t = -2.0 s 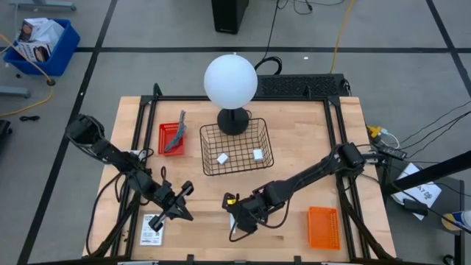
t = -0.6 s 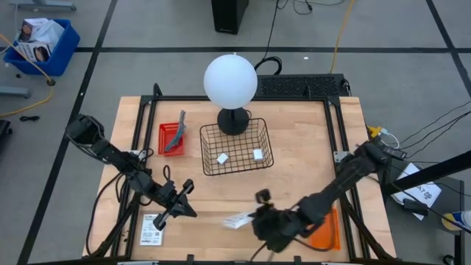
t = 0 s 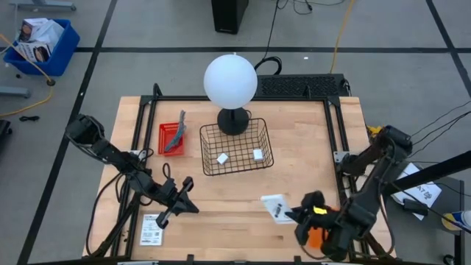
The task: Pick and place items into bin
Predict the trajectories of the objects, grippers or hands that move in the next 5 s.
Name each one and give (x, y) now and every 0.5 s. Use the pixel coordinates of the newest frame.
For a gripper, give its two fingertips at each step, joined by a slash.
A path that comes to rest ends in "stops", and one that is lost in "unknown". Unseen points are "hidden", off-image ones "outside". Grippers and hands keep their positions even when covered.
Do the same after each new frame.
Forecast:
white flat box: (278, 208) (298, 224) (313, 227) (325, 226) (325, 228) (323, 231) stops
robot's left gripper: (198, 212)/(198, 212) (205, 201)/(205, 202) (212, 189)/(212, 189) (213, 187)/(213, 188) (213, 187)/(213, 188) (213, 187)/(213, 188) (213, 188)/(213, 189) (207, 207)/(207, 208) (205, 211)/(205, 211) (205, 209)/(205, 209) (189, 207)/(189, 207)
robot's right gripper: (286, 212)/(286, 211) (307, 227)/(307, 227) (319, 230)/(320, 229) (332, 227)/(333, 226) (330, 229)/(331, 228) (325, 226)/(330, 222) (301, 223)/(304, 217) (263, 227)/(262, 218) (249, 216)/(249, 215) (244, 214)/(244, 214) (245, 215)/(245, 215)

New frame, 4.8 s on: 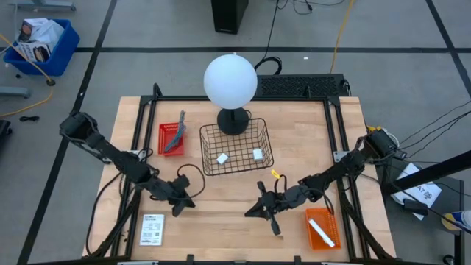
white flat box: (152, 230) (152, 230) (155, 230) (160, 229) (165, 229) (187, 228) (210, 223) (221, 221) (226, 220) (225, 217) (227, 216)
robot's left gripper: (195, 207)/(195, 207) (178, 212)/(178, 212) (164, 229)/(164, 229) (156, 232)/(156, 232) (167, 229)/(167, 229) (188, 225)/(188, 225) (208, 217)/(208, 217) (229, 215)/(229, 215) (228, 223)/(228, 223) (210, 223)/(210, 223) (216, 216)/(216, 216)

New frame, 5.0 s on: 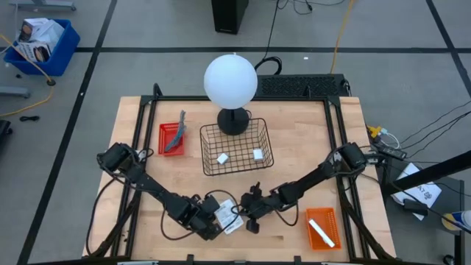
robot's left gripper: (216, 216)/(216, 216) (220, 214)/(220, 214) (225, 213)/(225, 213) (227, 215)/(227, 216) (229, 214)/(229, 214) (230, 214)/(230, 215) (231, 216)/(232, 217) (232, 217)/(232, 217) (231, 218)/(231, 218) (229, 222)/(229, 222) (227, 225)/(227, 226)
robot's right gripper: (239, 214)/(239, 214) (235, 221)/(235, 221) (231, 217)/(231, 217) (229, 207)/(229, 207) (231, 211)/(231, 211) (232, 211)/(232, 211) stops

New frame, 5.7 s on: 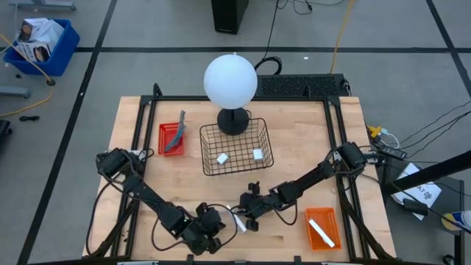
white flat box: (235, 219) (236, 219) (236, 219) (236, 219) (236, 219) (236, 219) (236, 219) (236, 219) (236, 218) (238, 217) (247, 213)
robot's left gripper: (226, 226)/(226, 226) (225, 226)/(225, 226) (219, 222)/(219, 222) (201, 220)/(201, 220) (194, 210)/(194, 210) stops
robot's right gripper: (237, 211)/(238, 208) (244, 200)/(245, 197) (249, 200)/(250, 197) (248, 208)/(247, 204) (248, 208)/(250, 200) (241, 219)/(244, 209) (236, 223)/(241, 214) (236, 223)/(242, 214) (233, 227)/(238, 218) (235, 221)/(236, 220) (257, 208)/(258, 207)

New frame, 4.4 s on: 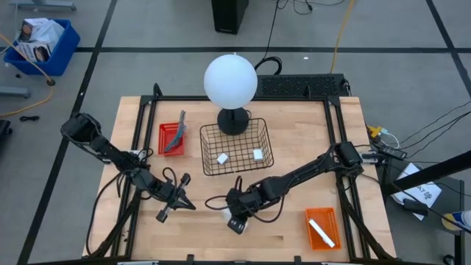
white flat box: (235, 218) (247, 213) hidden (320, 212) (325, 222) (321, 222) hidden hidden hidden (319, 227) (319, 227)
robot's left gripper: (195, 209)/(195, 210) (196, 209)/(195, 209) (196, 209)/(195, 209) (197, 207)/(196, 207) (197, 207)/(196, 207) (197, 207)/(196, 207) (197, 205)/(197, 206) (198, 202)/(198, 202) (200, 200)/(200, 200) (208, 185)/(208, 186) (210, 173)/(210, 173)
robot's right gripper: (233, 221)/(236, 216) (248, 215)/(249, 214) (291, 197)/(293, 196) (318, 212)/(320, 210) (327, 221)/(329, 220) (321, 223)/(323, 221) (317, 224)/(324, 218) (293, 226)/(298, 217) (260, 240)/(255, 230) (263, 201)/(258, 191) (283, 186)/(278, 176)

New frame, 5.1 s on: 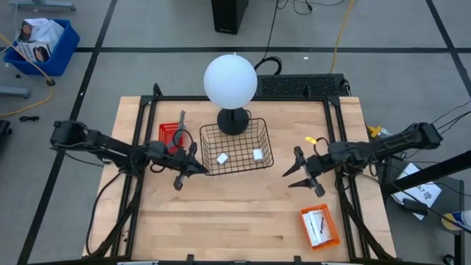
robot's left gripper: (209, 172)/(209, 172) (194, 166)/(194, 167) stops
robot's right gripper: (287, 186)/(282, 176) (295, 180)/(290, 171) (299, 175)/(296, 165) (303, 171)/(300, 162) (297, 170)/(295, 161) (295, 165)/(294, 156) (297, 160)/(296, 151) stops

